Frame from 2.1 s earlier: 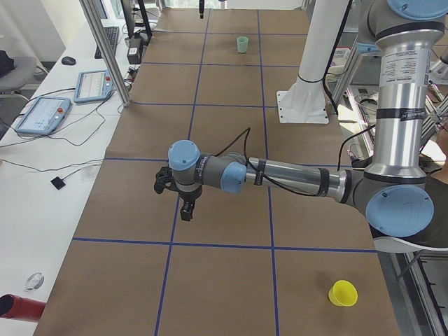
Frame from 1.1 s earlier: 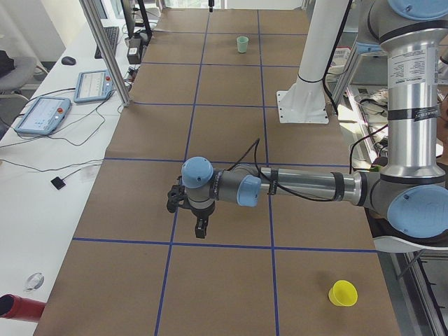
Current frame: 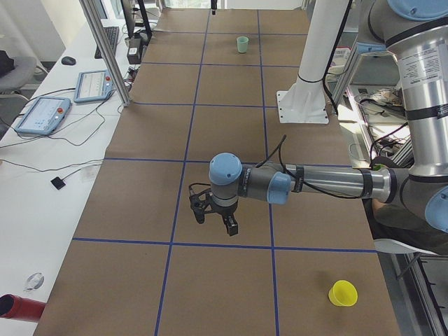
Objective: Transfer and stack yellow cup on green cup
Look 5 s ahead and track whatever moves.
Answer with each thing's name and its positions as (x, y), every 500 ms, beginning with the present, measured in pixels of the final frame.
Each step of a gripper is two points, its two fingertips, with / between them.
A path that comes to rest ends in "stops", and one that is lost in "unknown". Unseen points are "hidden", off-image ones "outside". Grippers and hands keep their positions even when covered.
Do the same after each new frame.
robot's left gripper: (229, 232)/(221, 209) (239, 237)/(223, 219) (247, 242)/(226, 231) (272, 247)/(248, 246) (299, 244)/(275, 252) (313, 252)/(291, 261) (326, 255)/(306, 265) (335, 263)/(314, 273) (340, 276)/(319, 287) (344, 281)/(324, 294) (347, 286)/(327, 299)
robot's right gripper: (214, 16)/(215, 11) (214, 17)/(215, 12) (214, 20)/(215, 15) (216, 27)/(216, 22) stops

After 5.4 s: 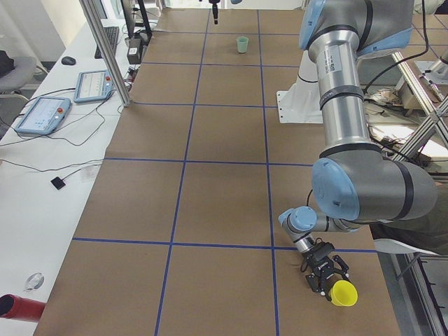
yellow cup: (343, 293) (344, 293) (348, 300) (356, 318) hidden hidden hidden hidden hidden (239, 329) (197, 266)
robot's left gripper: (350, 286)/(331, 300) (354, 290)/(336, 305) (356, 300)/(341, 312) (367, 324)/outside outside outside outside outside outside outside (200, 300)/(190, 287)

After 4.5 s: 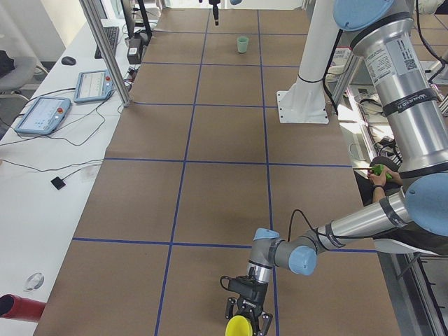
yellow cup: (239, 329) (194, 262) (154, 197) (175, 153) (195, 110) (207, 89) (215, 84) (222, 79) (225, 76) stops
robot's left gripper: outside (196, 295)/(187, 282) (151, 206)/(151, 194) (167, 140)/(173, 130) (191, 108)/(200, 101) (206, 91)/(216, 86) (214, 85)/(224, 81) (220, 83)/(229, 78) stops
robot's right gripper: (217, 27)/(216, 23) (214, 29)/(213, 25) (210, 33)/(208, 28) (208, 35)/(204, 30) (207, 38)/(203, 34) (212, 54)/(209, 50) (214, 59)/(212, 56) (216, 64)/(214, 61) (220, 68)/(218, 65) (223, 71)/(221, 68) (224, 73)/(223, 71)

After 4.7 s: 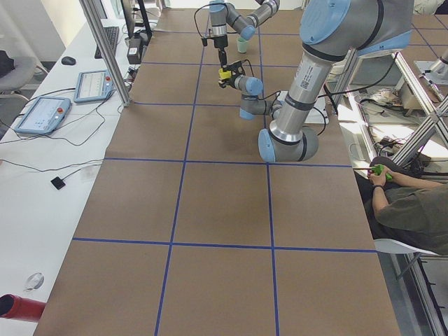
yellow cup: (225, 76) (225, 75) (225, 75) (224, 73) (224, 71) (221, 62) (224, 48) (232, 32) (238, 27) (241, 30) (242, 32)
robot's right gripper: (224, 72)/(222, 70) (224, 73)/(223, 71) (224, 73)/(223, 72) (224, 73)/(224, 72) (222, 71)/(222, 70) (221, 63)/(220, 62) (218, 41)/(218, 41) (231, 25)/(231, 25) (239, 24)/(239, 24) (241, 28)/(241, 28) (242, 30)/(242, 30)

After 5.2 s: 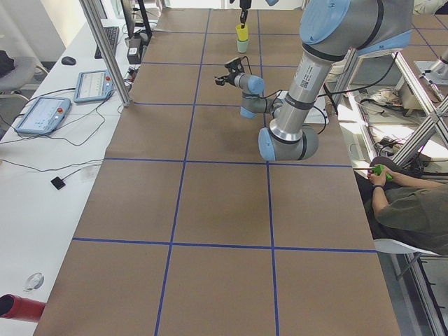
yellow cup: (242, 33) (242, 36) (242, 39) stops
robot's left gripper: (216, 77)/(228, 71) (216, 78)/(228, 71) (212, 78)/(224, 71) (190, 100)/(201, 92) (166, 127)/(175, 120) (158, 145)/(166, 138) (152, 148)/(159, 140) (155, 154)/(162, 140) (159, 194)/(170, 176) (167, 221)/(173, 199) (168, 232)/(176, 210)
robot's right gripper: (242, 30)/(242, 30) (242, 31)/(243, 30) (238, 33)/(240, 29) (221, 31)/(224, 27) (206, 29)/(209, 24) (195, 28)/(199, 23) (193, 29)/(196, 24) (194, 30)/(197, 25) (196, 30)/(198, 24) (200, 23)/(201, 18) (202, 19)/(203, 13)

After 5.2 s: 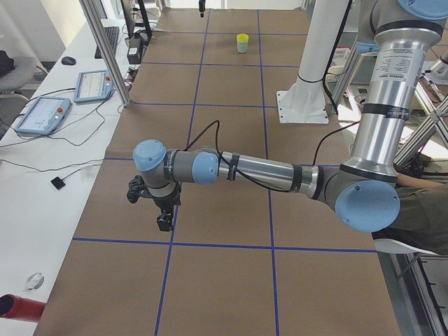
robot's left gripper: (171, 229)/(178, 206) (175, 224)/(182, 201) (177, 220)/(183, 197) (177, 219)/(183, 197) (179, 222)/(185, 199) (176, 217)/(183, 195) (177, 216)/(184, 193) (177, 216)/(184, 193) (177, 213)/(184, 191) (176, 206)/(184, 184) (177, 206)/(185, 184)

